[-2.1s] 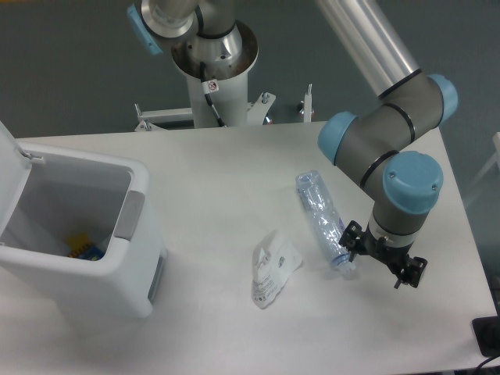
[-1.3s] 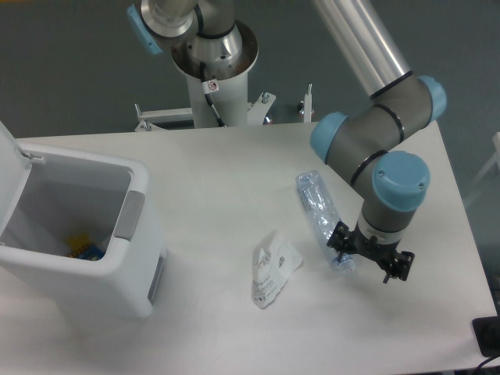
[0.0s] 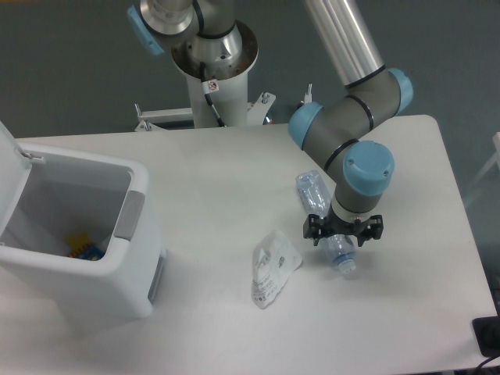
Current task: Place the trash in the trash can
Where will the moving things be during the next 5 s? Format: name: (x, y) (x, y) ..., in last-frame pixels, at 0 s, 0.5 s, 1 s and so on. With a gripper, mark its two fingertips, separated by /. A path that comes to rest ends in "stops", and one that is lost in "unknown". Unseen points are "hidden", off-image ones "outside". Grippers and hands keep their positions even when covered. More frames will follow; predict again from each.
clear plastic bottle: (325, 222) (333, 225) (341, 230) (349, 245) (310, 252) (230, 252) (92, 226) (28, 223) (37, 226) (47, 236) (57, 246)
gripper: (358, 242)/(317, 241) (352, 246)/(323, 248) (349, 255)/(335, 256) (365, 272)/(349, 273) (336, 283)/(319, 280) (249, 284)/(226, 275) (95, 252)/(69, 234) (13, 248)/outside (38, 266)/outside (59, 267)/(6, 219) (245, 288)/(189, 256)

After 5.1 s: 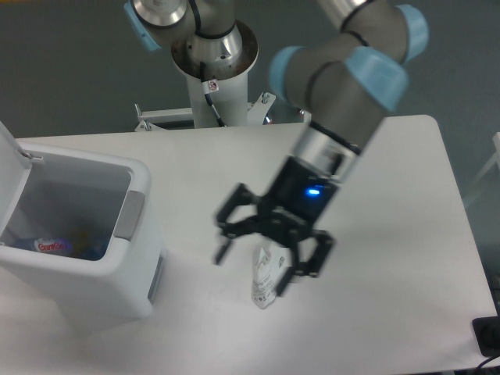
white plastic wrapper: (273, 268) (273, 268) (273, 268) (273, 268) (273, 268) (273, 268) (278, 276) (270, 281) (226, 280) (149, 256) (73, 207)
gripper: (262, 290)/(207, 259) (366, 297)/(315, 288) (371, 297)/(321, 291) (315, 280)/(272, 270) (297, 278)/(254, 266) (274, 269)/(241, 259) (268, 282)/(268, 282) (275, 282)/(275, 282) (228, 275)/(228, 275) (164, 241)/(164, 241) (53, 179)/(53, 179)

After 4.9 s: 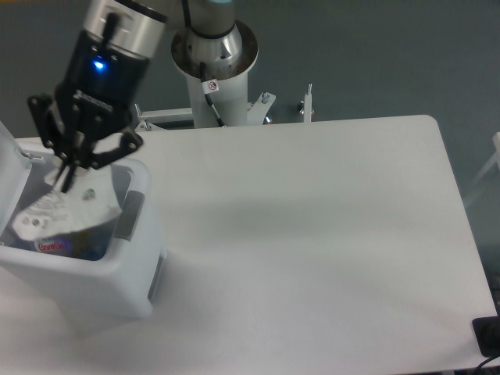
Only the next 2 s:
white plastic wrapper: (72, 205) (79, 221) (97, 224) (102, 224) (102, 224)
gripper: (58, 185)/(58, 185) (71, 196)/(42, 182) (95, 217)/(33, 190) (215, 288)/(153, 274) (315, 290)/(264, 278)

